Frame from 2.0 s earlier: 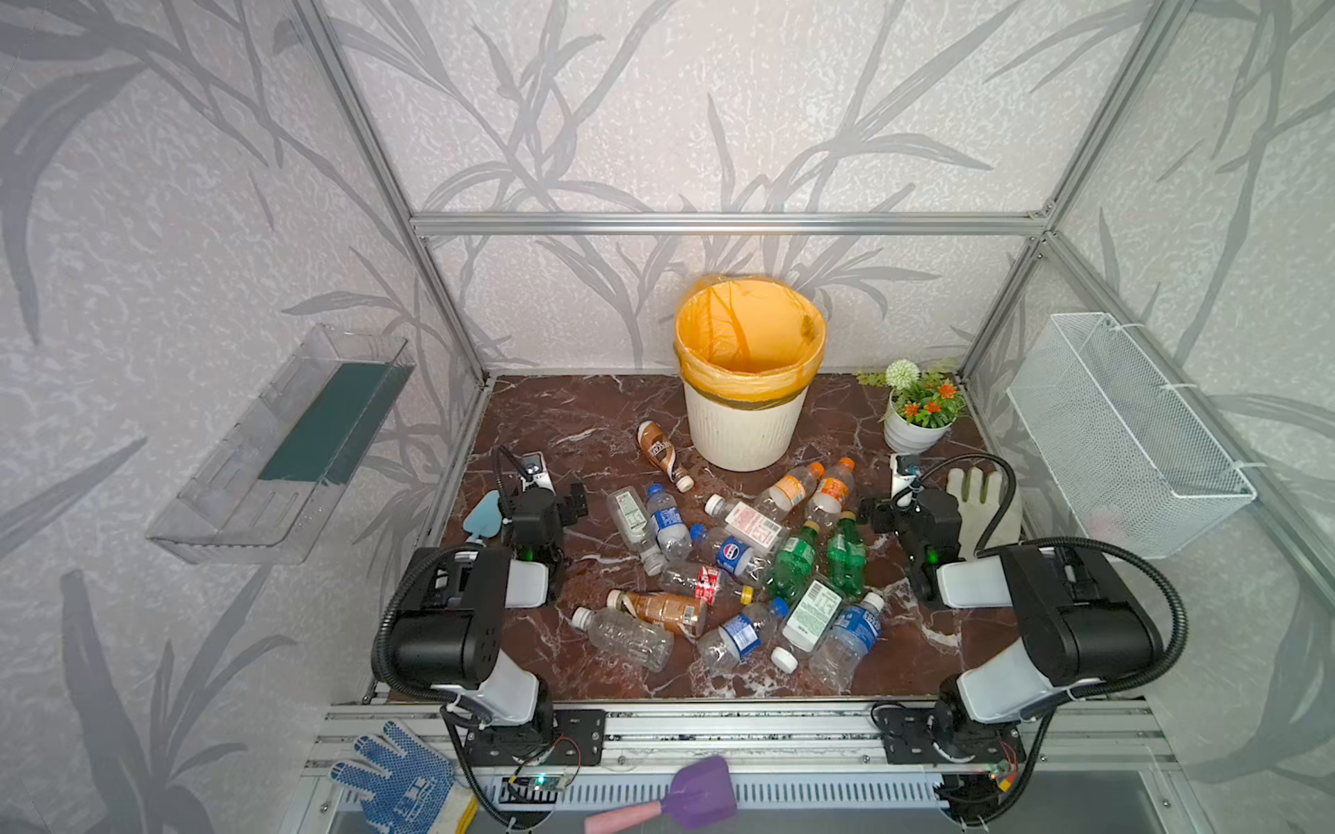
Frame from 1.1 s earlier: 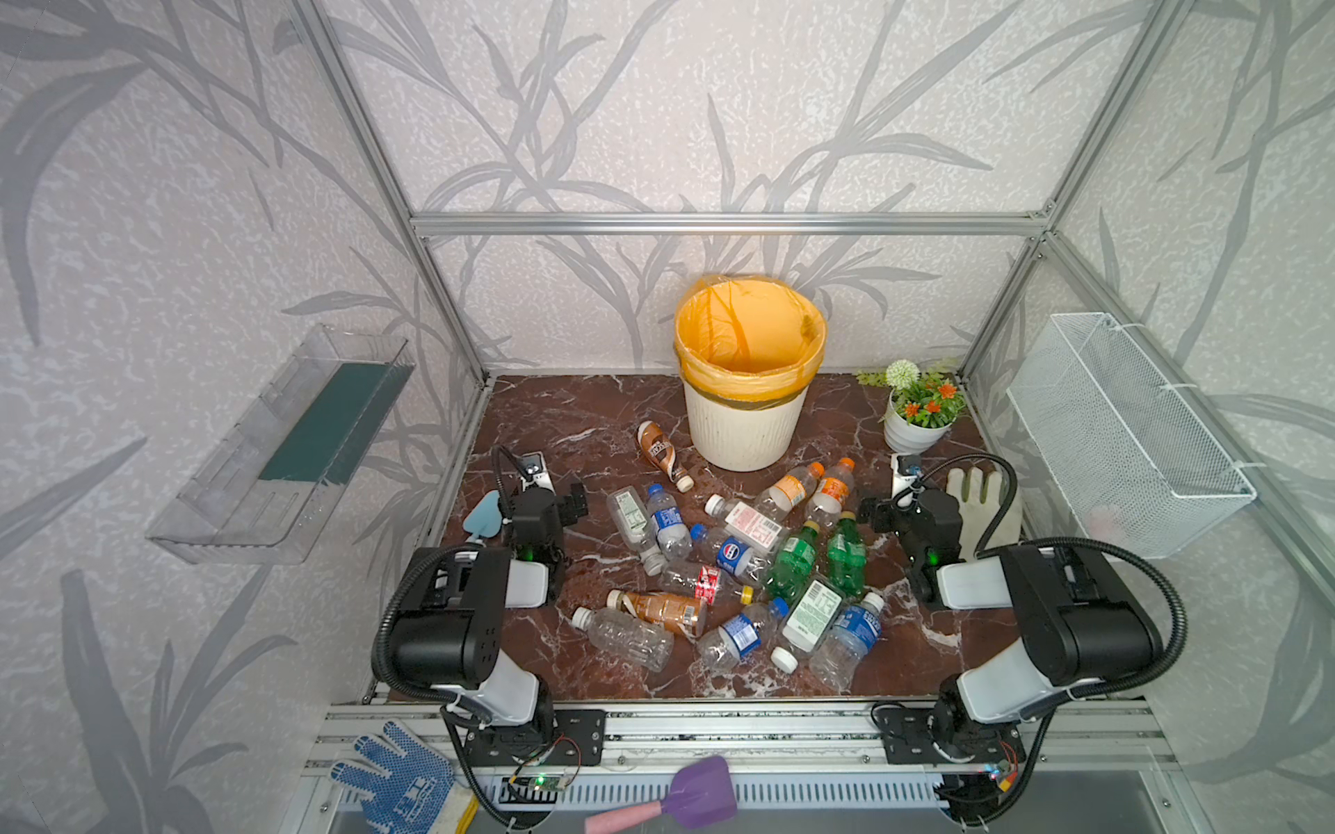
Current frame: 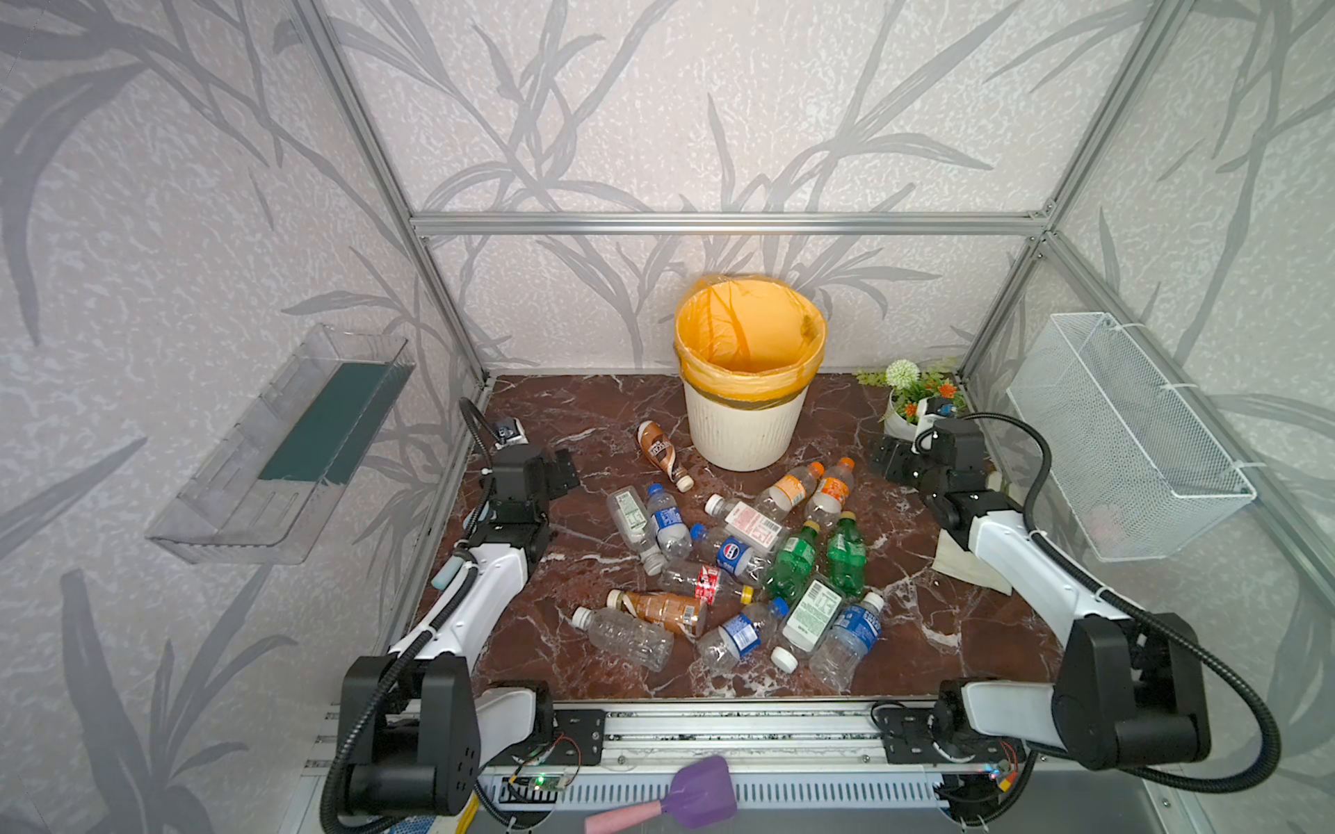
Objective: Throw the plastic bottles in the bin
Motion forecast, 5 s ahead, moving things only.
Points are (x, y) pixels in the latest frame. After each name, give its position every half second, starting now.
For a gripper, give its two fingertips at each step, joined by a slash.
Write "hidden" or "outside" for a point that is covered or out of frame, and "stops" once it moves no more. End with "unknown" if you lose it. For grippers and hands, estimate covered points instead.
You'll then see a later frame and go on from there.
orange-capped bottle with orange label: (830, 494) (830, 494) (830, 494) (830, 494) (840, 458) (870, 351) (899, 240) hidden hidden hidden hidden
left gripper: (563, 452)/(578, 477) (574, 470)/(589, 498) (582, 475)/(596, 503) (584, 477)/(599, 507) (585, 478)/(599, 507) (589, 481)/(604, 511) (597, 485)/(611, 516) (609, 489)/(622, 520) (630, 495)/(634, 523) (640, 500)/(616, 520) (636, 509)/(611, 526)
right gripper: (878, 467)/(891, 440) (855, 487)/(864, 460) (847, 497)/(843, 468) (843, 500)/(826, 477) (851, 468)/(834, 448) (871, 379)/(857, 348) (869, 290)/(857, 246) (803, 310)/(791, 269) (835, 376)/(825, 337) (887, 448)/(889, 413) (888, 466)/(892, 433)

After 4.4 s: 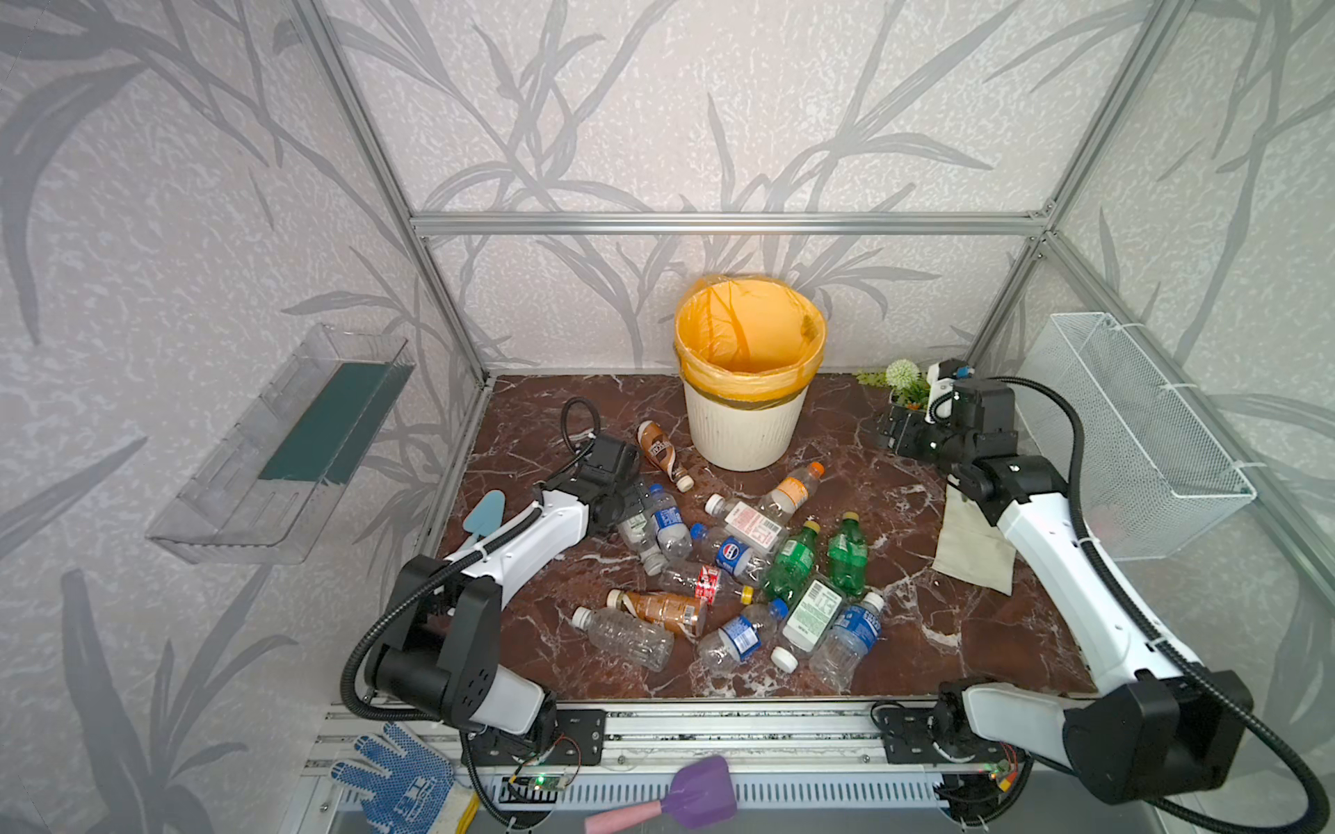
small clear bottle with pale green label: (634, 528) (629, 532) (624, 537) (609, 485) (605, 306) (755, 340) hidden hidden hidden hidden hidden
left gripper: (640, 498)/(617, 519) (636, 507)/(612, 525) (632, 516)/(606, 530) (614, 461)/(597, 482) (595, 264)/(619, 308) (732, 278)/(754, 278) (668, 324)/(685, 346) (649, 364)/(654, 392) (661, 400)/(650, 425) (667, 430)/(645, 451) (658, 430)/(637, 454)
right gripper: (887, 444)/(889, 409) (888, 463)/(892, 429) (890, 481)/(895, 449) (892, 491)/(899, 460) (896, 486)/(904, 453) (892, 480)/(900, 449) (888, 483)/(896, 453) (880, 485)/(891, 457) (870, 488)/(884, 460) (865, 491)/(882, 463) (880, 500)/(896, 471)

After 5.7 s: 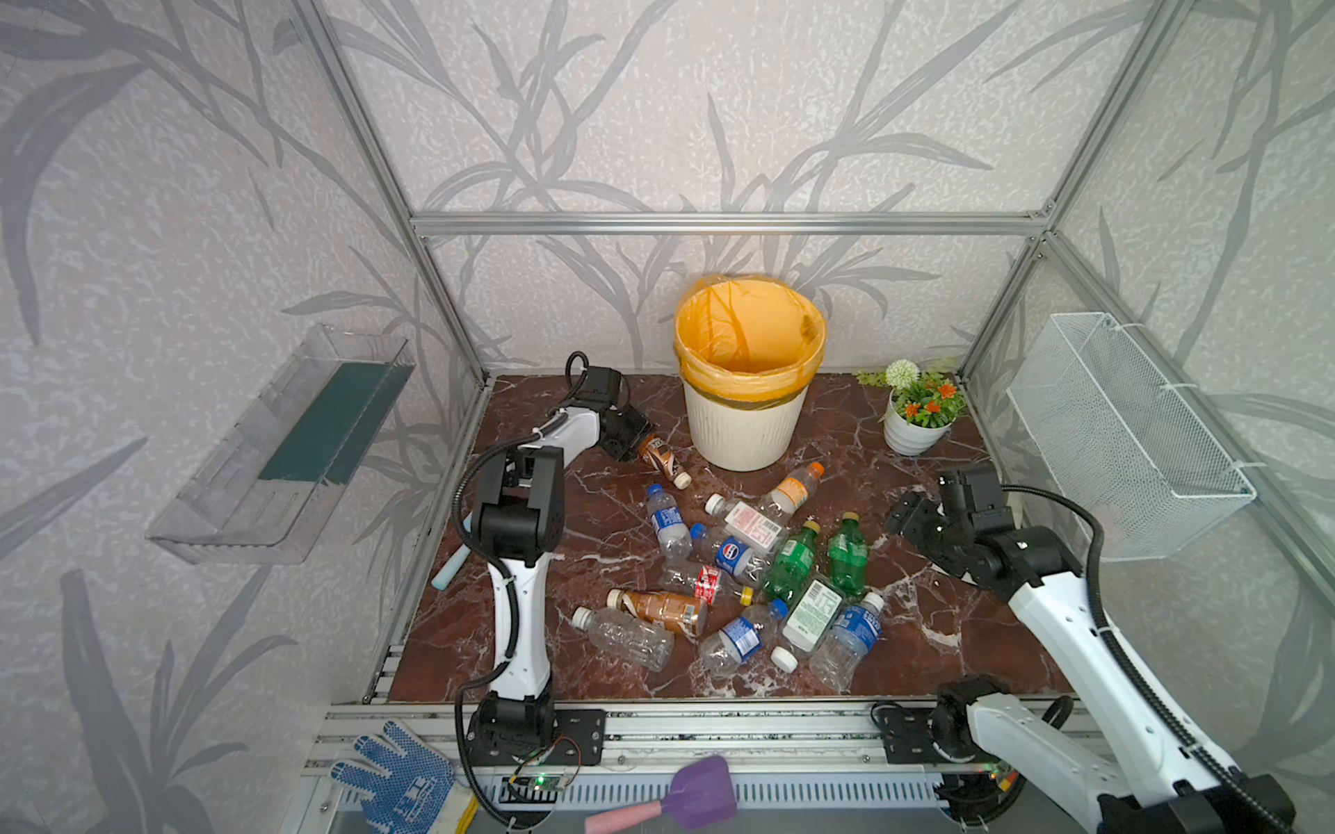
brown coffee bottle: (659, 457) (628, 360) (628, 284) hidden hidden hidden hidden hidden hidden hidden hidden
blue-label water bottle with white cap: (847, 642) (847, 642) (847, 642) (847, 642) (847, 642) (847, 642) (849, 642) (854, 642) (863, 621) (909, 433) (856, 283)
left gripper: (651, 432)/(632, 452) (615, 327)/(608, 361) (670, 264)/(682, 290) (737, 326)/(752, 330) (693, 417)/(691, 437) (648, 508)/(631, 543) (622, 563)/(594, 607) (622, 564)/(594, 608) (622, 566)/(595, 609) (626, 567)/(600, 608) (633, 566)/(609, 605)
right gripper: (887, 523)/(903, 496) (908, 515)/(925, 485) (917, 501)/(931, 470) (895, 515)/(904, 480) (884, 561)/(891, 524) (874, 608)/(878, 568) (868, 636)/(866, 598) (868, 635)/(857, 606) (873, 617)/(854, 594) (912, 462)/(893, 418) (860, 325)/(839, 271)

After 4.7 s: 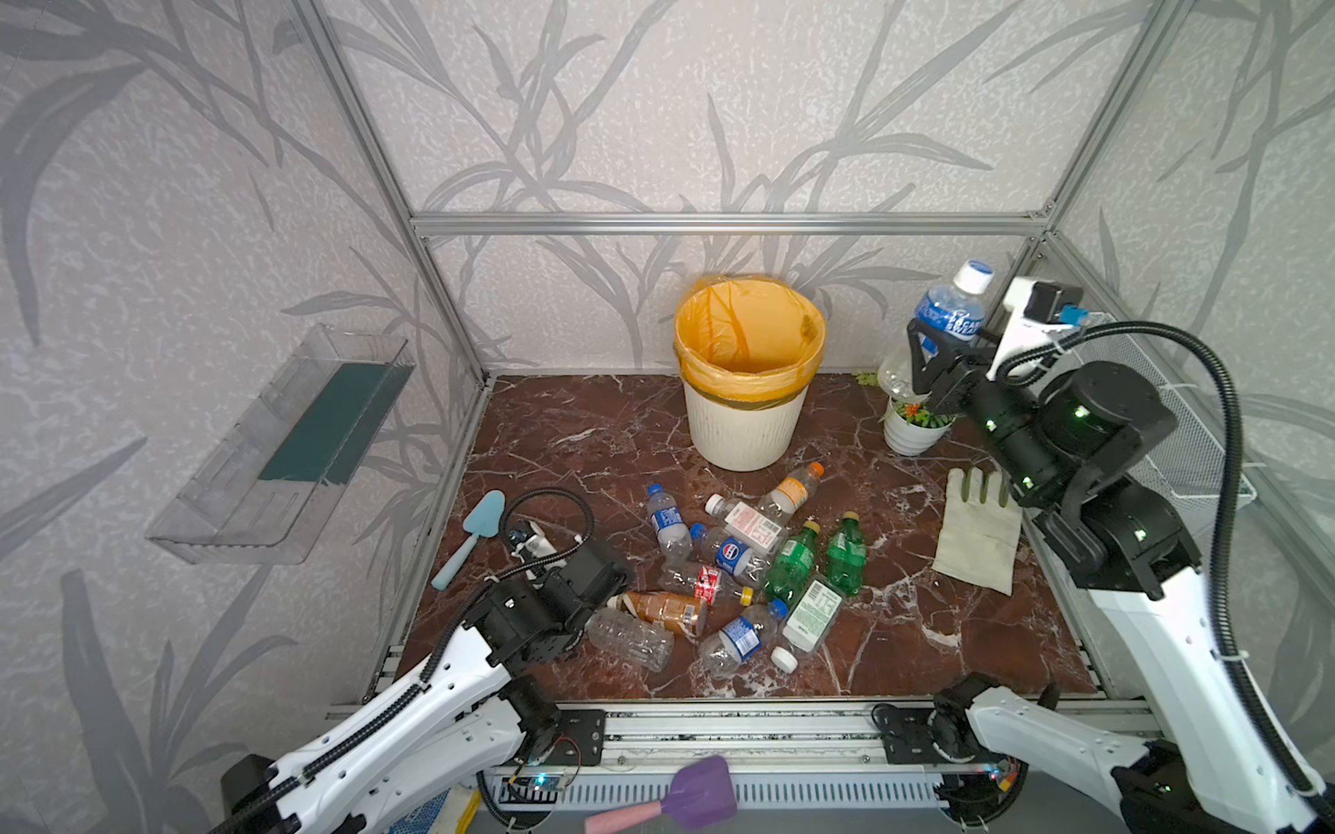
blue-label water bottle with white cap: (932, 336) (805, 248) hidden hidden hidden hidden hidden hidden hidden hidden hidden
clear unlabeled bottle: (626, 636) (626, 636) (626, 636) (626, 636) (627, 640) (623, 628) (612, 594) (608, 482) (641, 297) (720, 262) (715, 227)
left gripper: (628, 567)/(603, 607) (636, 565)/(613, 605) (652, 583)/(632, 619) (668, 601)/(651, 633) (666, 621)/(647, 651) (658, 623)/(637, 652) (650, 594)/(629, 624) (635, 491)/(631, 503) (641, 315)/(670, 295) (715, 281)/(743, 268) (730, 265)/(758, 255)
right gripper: (932, 382)/(912, 325) (811, 288)/(791, 236) (821, 366)/(813, 323) (830, 445)/(836, 410) (856, 511)/(864, 476) (872, 547)/(881, 512) (868, 544)/(878, 510) (876, 538)/(885, 502) (899, 530)/(905, 491) stops

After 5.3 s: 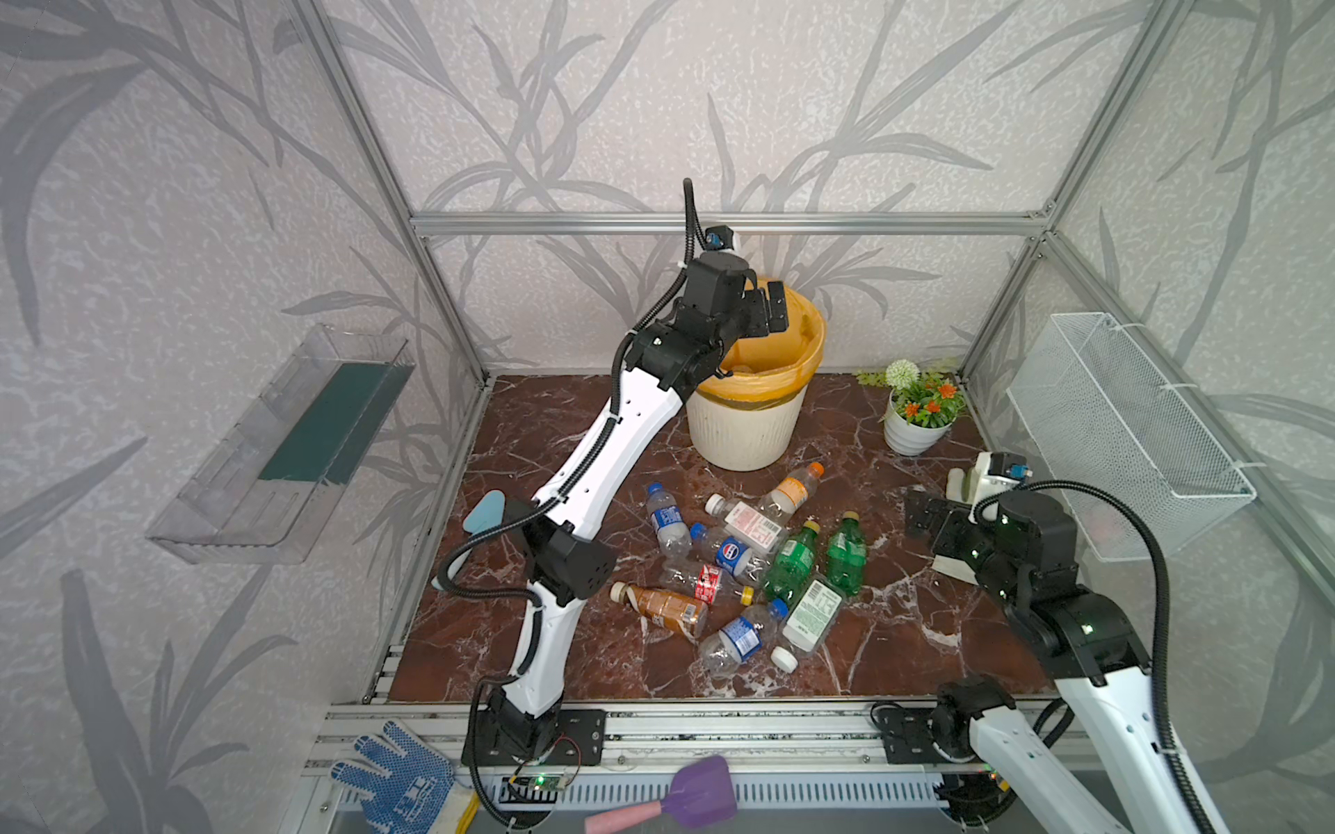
green soda bottle: (845, 555) (845, 555) (845, 555) (845, 554) (846, 553) (850, 534) (930, 377) hidden hidden hidden hidden
left gripper: (755, 284)/(780, 284) (694, 391)/(716, 387) (641, 496)/(659, 517) (628, 529)/(644, 561) (629, 536)/(643, 570) (630, 542)/(643, 578) (631, 545)/(643, 581) (633, 548)/(644, 583) (636, 547)/(648, 580) (670, 572)/(666, 607) (691, 592)/(675, 628)
right gripper: (903, 534)/(910, 494) (883, 544)/(895, 509) (854, 554)/(862, 521) (848, 554)/(846, 527) (853, 551)/(840, 532) (861, 534)/(838, 520) (933, 419)/(915, 372) (948, 353)/(933, 285) (876, 338)/(860, 277) (856, 450)/(856, 408) (870, 533)/(878, 503)

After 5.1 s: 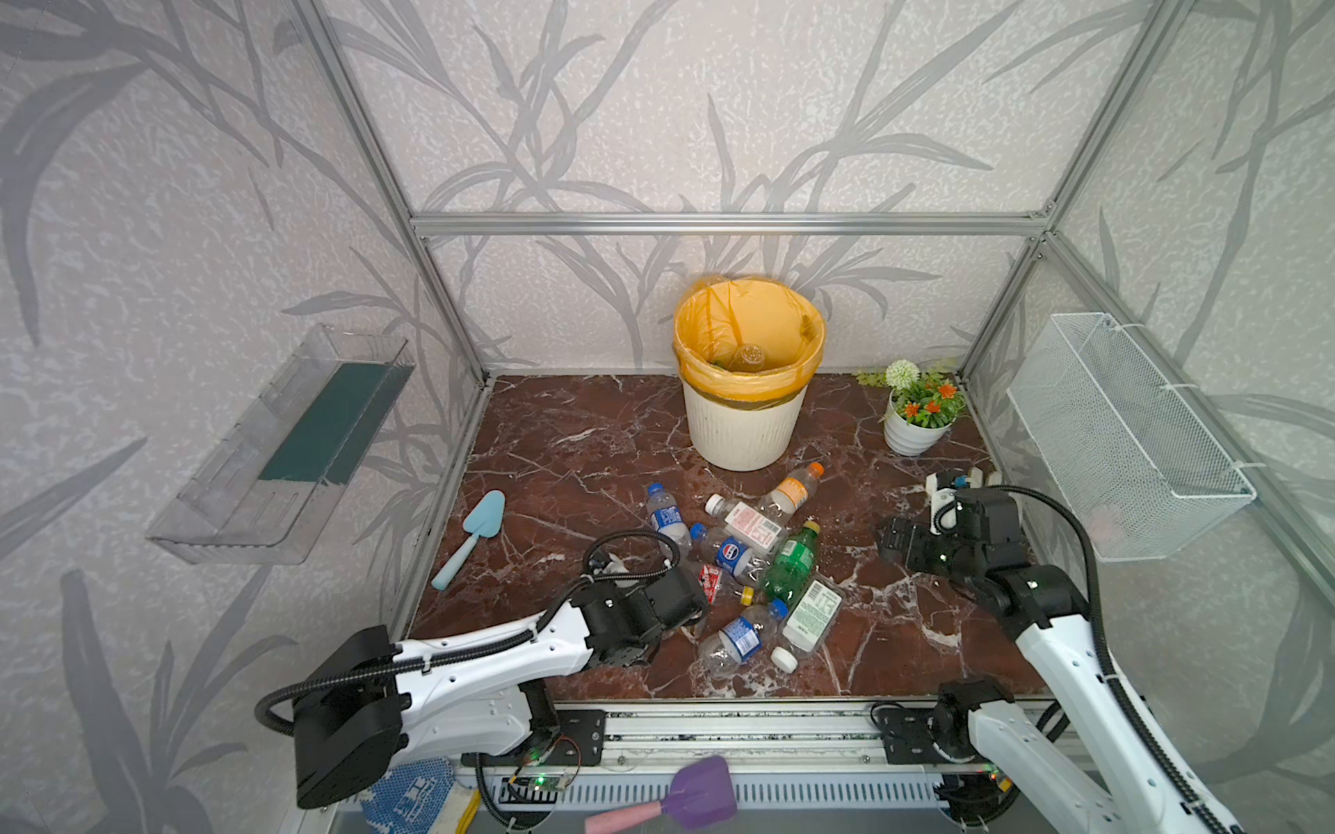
amber tea bottle: (663, 609) (659, 613) (634, 573) (574, 415) hidden hidden hidden hidden hidden hidden hidden
left gripper: (695, 596)/(676, 632) (684, 609)/(661, 636) (654, 577)/(642, 593) (584, 431)/(616, 409) (634, 375)/(663, 361) (685, 320)/(710, 312) (691, 419)/(708, 449) (680, 488)/(691, 525) (672, 519)/(679, 555) (670, 530)/(674, 566) (670, 534)/(674, 569)
right gripper: (876, 548)/(884, 519) (875, 550)/(884, 519) (874, 548)/(882, 515) (880, 534)/(887, 497) (880, 525)/(889, 491) (880, 517)/(890, 485) (859, 550)/(871, 520) (835, 600)/(829, 569) (822, 623)/(803, 595) (823, 622)/(798, 597) (845, 613)/(822, 590)

